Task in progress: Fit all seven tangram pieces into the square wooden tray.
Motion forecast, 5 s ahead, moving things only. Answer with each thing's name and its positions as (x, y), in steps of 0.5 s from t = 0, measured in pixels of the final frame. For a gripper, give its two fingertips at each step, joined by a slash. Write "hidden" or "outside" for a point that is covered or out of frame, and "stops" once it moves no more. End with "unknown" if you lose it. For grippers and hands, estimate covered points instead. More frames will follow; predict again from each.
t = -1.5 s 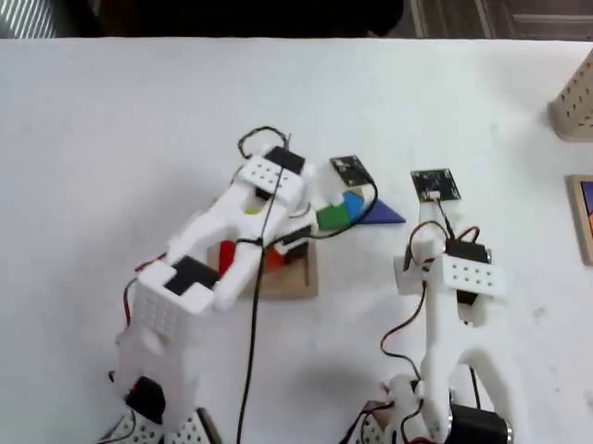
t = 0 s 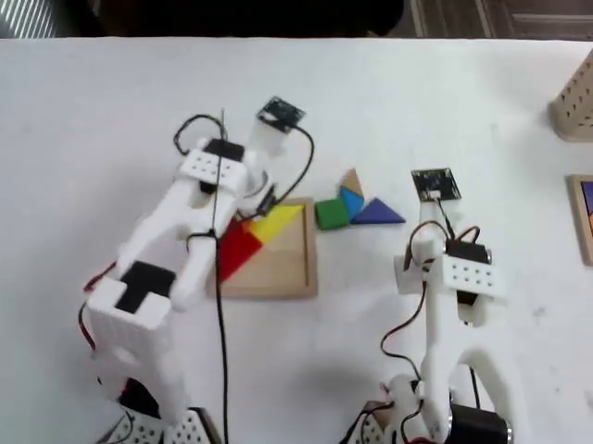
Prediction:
orange parallelogram: (236, 222) (248, 236) (260, 250) (273, 252) (282, 253) (285, 256) (287, 259) (289, 265) (287, 274) (293, 260) hidden
left gripper: (228, 216)/(246, 225) (239, 228)/(259, 233) (250, 239)/(272, 242) (264, 242)/(286, 243) (274, 243)/(293, 247) (278, 245)/(288, 255) (283, 247)/(283, 264) (286, 251)/(278, 272) (286, 258)/(273, 279) (289, 248)/(281, 268) (250, 219)/(254, 239)
right gripper: (424, 272)/(406, 272) (424, 272)/(406, 272) (424, 272)/(406, 272) (424, 272)/(406, 272) (424, 272)/(406, 272) (424, 272)/(406, 272) (424, 272)/(406, 272) (425, 272)/(406, 272) (426, 273)/(407, 273) (444, 273)/(425, 271) (448, 273)/(430, 270)

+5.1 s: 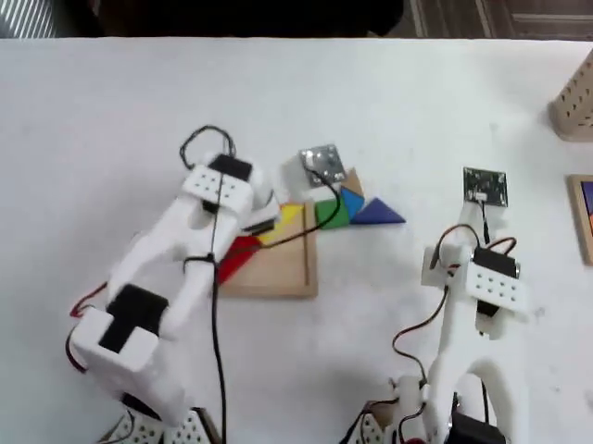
left gripper: (240, 213)/(247, 232) (237, 216)/(244, 235) (234, 222)/(242, 241) (244, 235)/(253, 254) (253, 258)/(266, 279) (197, 258)/(213, 266) (148, 245)/(168, 244) (109, 241)/(130, 237) (102, 241)/(122, 236) stops
right gripper: (448, 273)/(430, 270) (448, 273)/(430, 270) (448, 273)/(430, 270) (447, 272)/(429, 270) (446, 272)/(427, 269) (437, 274)/(419, 271) (365, 270)/(347, 275) (298, 285)/(282, 296) (281, 281)/(265, 292) (275, 270)/(259, 281) (270, 260)/(253, 269)

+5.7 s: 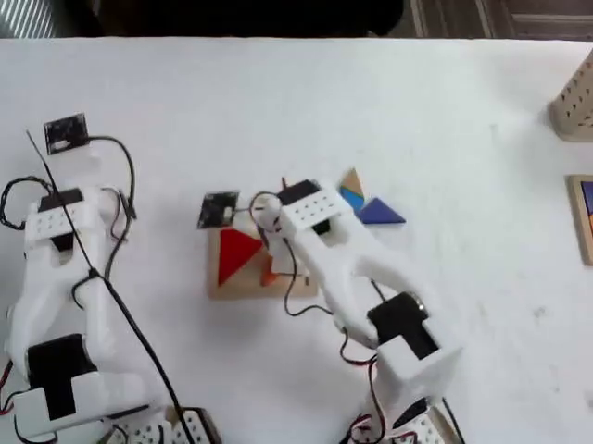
left gripper: (102, 241)/(122, 236) (102, 241)/(122, 236) (102, 241)/(122, 236) (107, 240)/(127, 236) (133, 237)/(154, 237) (169, 248)/(188, 254) (229, 286)/(243, 302) (269, 304)/(277, 324) (287, 283)/(294, 303) (289, 269)/(297, 288) (280, 260)/(290, 278)
right gripper: (289, 253)/(274, 264) (289, 256)/(274, 266) (289, 259)/(274, 269) (294, 255)/(279, 265) (302, 261)/(286, 270) (345, 269)/(328, 274) (426, 278)/(408, 277) (444, 280)/(425, 277) (450, 281)/(432, 277) stops

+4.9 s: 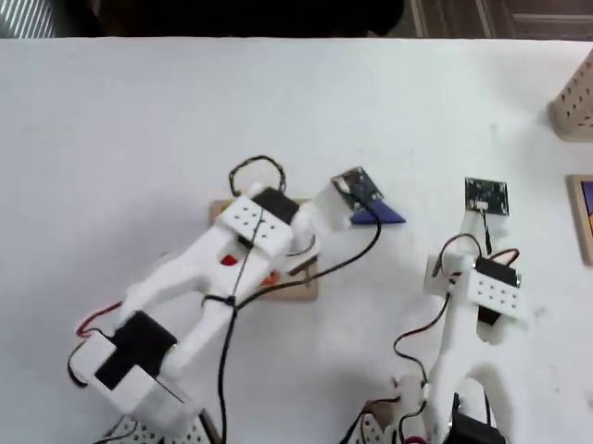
orange parallelogram: (281, 271) (280, 268) (277, 258) (280, 251) (280, 250) (284, 248) (288, 253) (288, 253) (288, 253) hidden hidden
left gripper: (280, 260)/(290, 277) (280, 261)/(290, 279) (279, 238)/(292, 252) (276, 229)/(292, 241) (267, 244)/(281, 259) (262, 249)/(276, 264) (269, 254)/(281, 269) (273, 258)/(285, 274) (278, 266)/(291, 281) (278, 271)/(297, 279) (280, 259)/(298, 266)

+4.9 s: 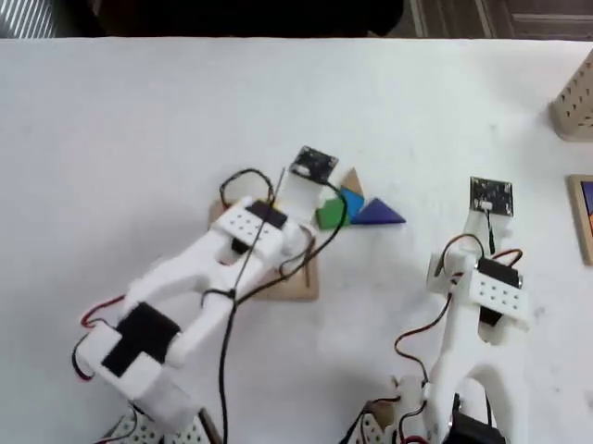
left gripper: (279, 261)/(297, 268) (283, 250)/(301, 258) (279, 231)/(298, 240) (239, 238)/(259, 244) (186, 256)/(208, 260) (177, 253)/(199, 256) (168, 253)/(189, 254) (166, 250)/(187, 250) (165, 246)/(186, 246) stops
right gripper: (453, 280)/(435, 277) (453, 280)/(435, 277) (453, 280)/(435, 277) (453, 280)/(435, 277) (451, 280)/(433, 277) (453, 282)/(435, 278) (451, 270)/(433, 267) (421, 232)/(401, 231) (390, 195)/(369, 196) (370, 179)/(344, 180) (364, 184)/(339, 186)

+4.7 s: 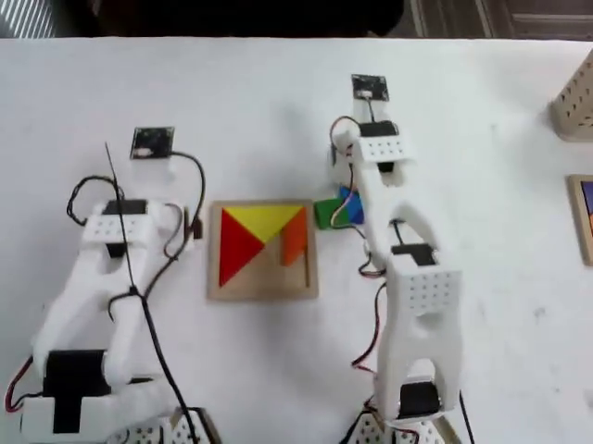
small brown triangle: hidden (354, 187) (347, 200) (340, 212) (317, 229) (305, 241) (300, 247) (300, 247) hidden hidden hidden
small blue triangle: (351, 202) (352, 204) hidden hidden hidden hidden hidden (357, 220) stops
left gripper: (164, 244)/(185, 244) (164, 244)/(185, 244) (164, 244)/(185, 244) (164, 244)/(185, 244) (164, 246)/(185, 246) (164, 251)/(185, 252) (180, 261)/(202, 263) (229, 268)/(251, 272) (287, 265)/(309, 271) (304, 256)/(325, 260) (300, 256)/(321, 259)
right gripper: (364, 179)/(335, 179) (364, 188)/(341, 190) (357, 195)/(336, 197) (350, 202)/(331, 205) (325, 207)/(306, 212) (309, 205)/(289, 211) (358, 220)/(338, 223) (424, 262)/(405, 258) (428, 272)/(409, 267) stops

